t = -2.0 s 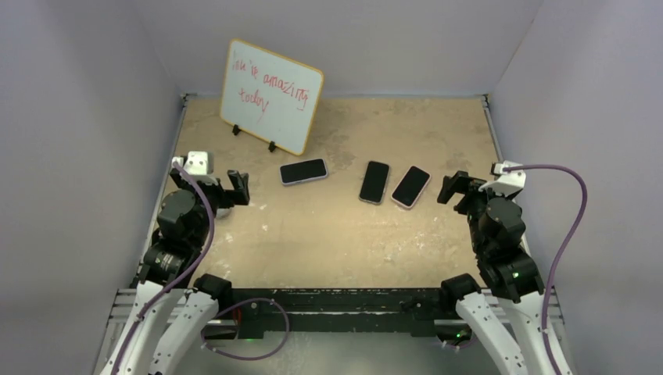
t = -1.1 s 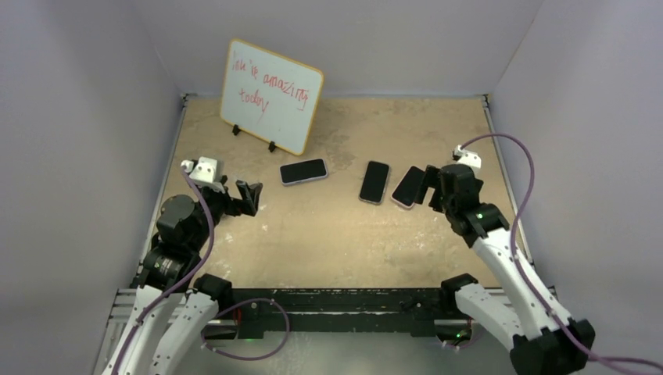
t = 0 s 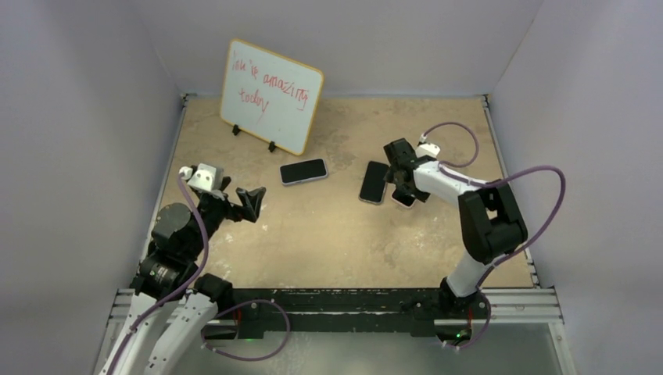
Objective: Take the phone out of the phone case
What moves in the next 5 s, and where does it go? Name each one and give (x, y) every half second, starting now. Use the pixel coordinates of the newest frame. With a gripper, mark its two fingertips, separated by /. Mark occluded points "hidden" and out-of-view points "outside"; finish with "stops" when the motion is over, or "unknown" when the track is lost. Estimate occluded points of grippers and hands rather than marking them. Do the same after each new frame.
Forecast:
phone in pink case: (411, 187) (413, 189) (413, 189) (413, 189) (413, 189) (413, 189) (415, 190) (408, 191) (387, 193) (361, 197) (345, 204)
robot's left gripper: (231, 177)/(264, 187) (231, 177)/(264, 188) (231, 177)/(264, 187) (231, 177)/(264, 187) (231, 177)/(264, 187) (231, 177)/(264, 188) (233, 177)/(266, 188) (242, 178)/(273, 190) (263, 184)/(290, 193) (284, 189)/(306, 193) (298, 189)/(314, 188)
robot's right gripper: (397, 181)/(422, 194) (400, 180)/(424, 193) (400, 179)/(427, 188) (398, 183)/(425, 189) (403, 179)/(431, 185) (402, 183)/(430, 189) (404, 185)/(427, 190) (404, 189)/(427, 192) (377, 194)/(400, 191) (349, 197)/(371, 189) (333, 207)/(353, 196)

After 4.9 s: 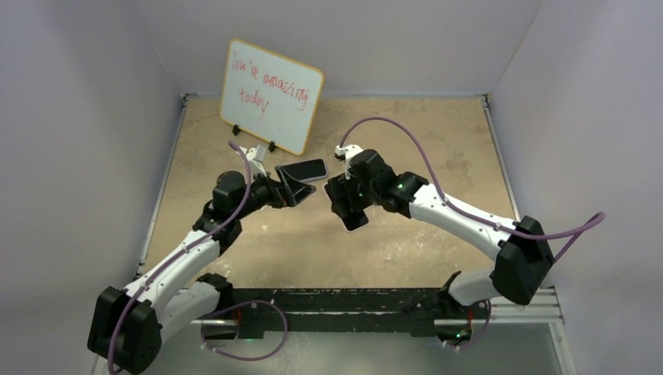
phone in pink case: (346, 204) (337, 205) (330, 206) (327, 206) (320, 205) (314, 202) (313, 200) stops
robot's left gripper: (297, 188)/(314, 188) (306, 190)/(317, 187) (313, 194)/(319, 192) (315, 193)/(317, 192) (312, 193)/(313, 192) (301, 189)/(302, 188) (301, 187)/(301, 186) (300, 187)/(300, 186) (300, 186)/(299, 185) (302, 193)/(301, 190) (309, 200)/(309, 197)
robot's right gripper: (334, 207)/(355, 196) (323, 208)/(342, 196) (316, 209)/(335, 196) (314, 209)/(333, 196) (318, 206)/(338, 193) (331, 200)/(349, 195) (323, 200)/(332, 199) (317, 203)/(321, 202) stops

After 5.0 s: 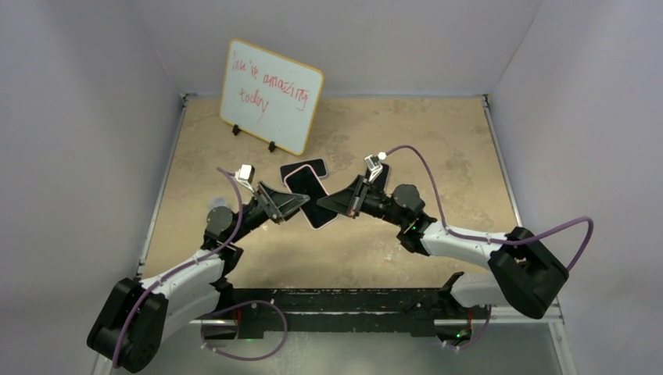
robot's left gripper: (309, 199)/(308, 197) (308, 196)/(308, 195) (307, 195)/(307, 194) (306, 194)/(305, 193) (305, 194)/(305, 193) (305, 194)/(305, 193) (306, 193)/(305, 192) stops
robot's right gripper: (318, 201)/(318, 201) (317, 200)/(318, 200) (332, 197)/(334, 198) (343, 204)/(346, 204) (340, 208)/(342, 208) (337, 208)/(338, 207) (335, 207)/(335, 207) (335, 208)/(335, 208) (331, 205)/(331, 205) (332, 204)/(332, 204) (338, 205)/(340, 203)

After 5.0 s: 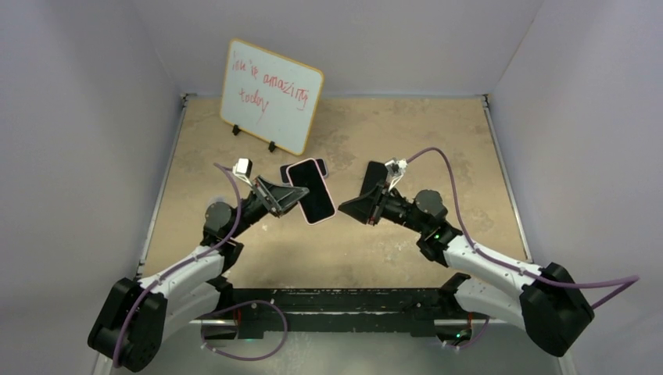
robot's right gripper: (339, 206)/(341, 204) (338, 205)/(339, 203) (334, 212)/(335, 210) (331, 212)/(332, 211) (329, 214)/(329, 213) (327, 217)/(327, 216) (327, 217)/(327, 217) (339, 209)/(342, 202) (331, 210)/(333, 206) (329, 189)/(333, 186) (321, 205)/(324, 201)

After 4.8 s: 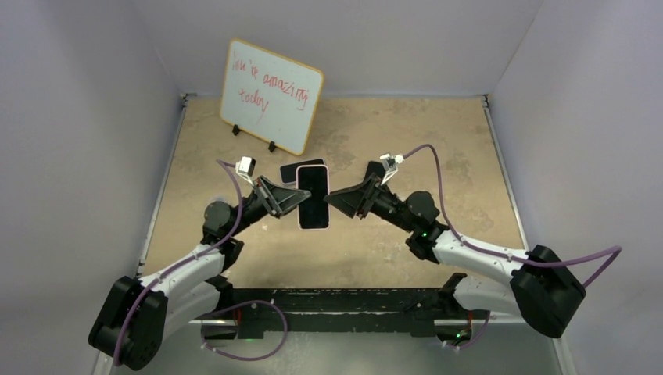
phone in pink case: (313, 197) (312, 194) (314, 199) (313, 201) (311, 199) (308, 196) (306, 194) (306, 193) (305, 192) stops
robot's right gripper: (325, 197)/(328, 194) (315, 206)/(316, 205) (320, 209)/(321, 208) (320, 210)/(320, 210) (323, 205)/(326, 199) (335, 210)/(340, 203) (333, 208)/(334, 204) (331, 209)/(331, 208) (329, 210)/(329, 210) (324, 211)/(324, 210) (318, 219)/(318, 218)

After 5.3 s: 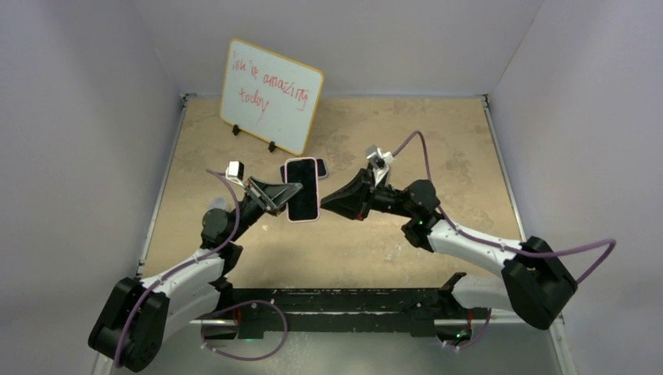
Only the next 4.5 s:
phone in pink case: (301, 190) (297, 188) (293, 187) (290, 186) (291, 189) (292, 193) (293, 196) (291, 197) stops
robot's left gripper: (302, 185)/(301, 184) (291, 180)/(291, 179) (290, 180)/(290, 179) (289, 181)/(288, 180) (288, 180)/(287, 179) (294, 188)/(293, 187) (300, 198)/(300, 198) (298, 198)/(298, 198) (296, 195)/(295, 194) (295, 194)/(294, 193)
robot's right gripper: (320, 204)/(320, 201) (322, 209)/(326, 204) (309, 209)/(313, 205) (306, 207)/(308, 205) (304, 208)/(304, 208) (311, 215)/(311, 215) (319, 210)/(319, 210) (323, 200)/(325, 198) (322, 198)/(323, 197) (319, 200)/(320, 199)

